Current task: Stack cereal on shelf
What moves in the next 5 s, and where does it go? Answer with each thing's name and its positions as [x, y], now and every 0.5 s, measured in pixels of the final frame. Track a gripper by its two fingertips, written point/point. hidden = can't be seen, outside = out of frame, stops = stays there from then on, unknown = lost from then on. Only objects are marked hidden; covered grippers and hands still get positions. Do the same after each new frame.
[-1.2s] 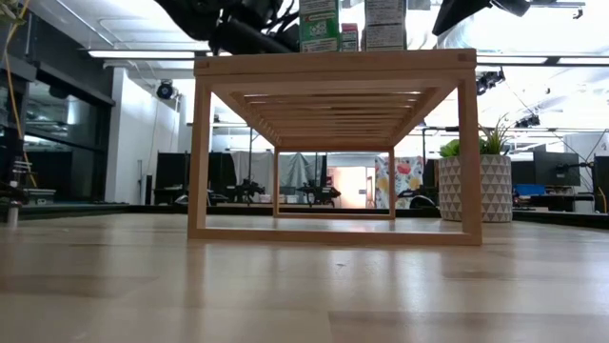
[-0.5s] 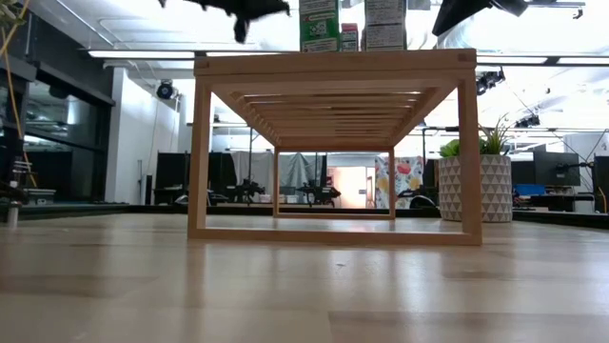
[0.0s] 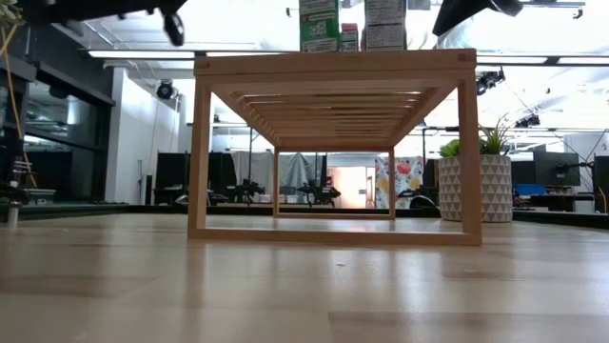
robot's left gripper: outside outside [159, 9]/[159, 9] [152, 37]/[152, 37] [149, 40]/[149, 40] [149, 39]/[149, 39] [149, 39]/[149, 39] [149, 39]/[149, 39] [149, 39]/[149, 39] [146, 69]/[146, 69] [146, 71]/[146, 71]
robot's right gripper: [436, 36]/[436, 36] [438, 36]/[438, 36] [438, 36]/[438, 36] [441, 36]/[441, 36] [478, 7]/[478, 7] [469, 7]/[469, 7] [473, 73]/[473, 73] [473, 110]/[473, 110] [478, 82]/[478, 82] [478, 73]/[478, 73] [478, 73]/[478, 73]

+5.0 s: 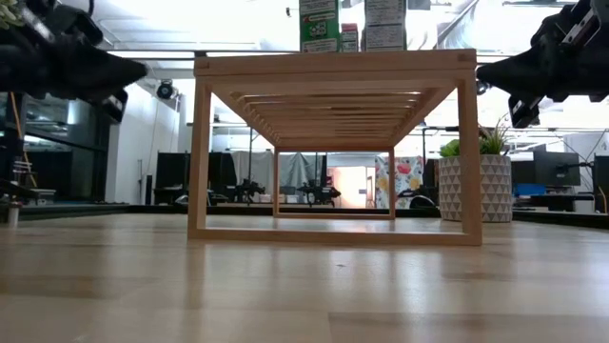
robot's left gripper: [146, 71]/[146, 71] [138, 65]/[137, 65] [74, 32]/[74, 32] stops

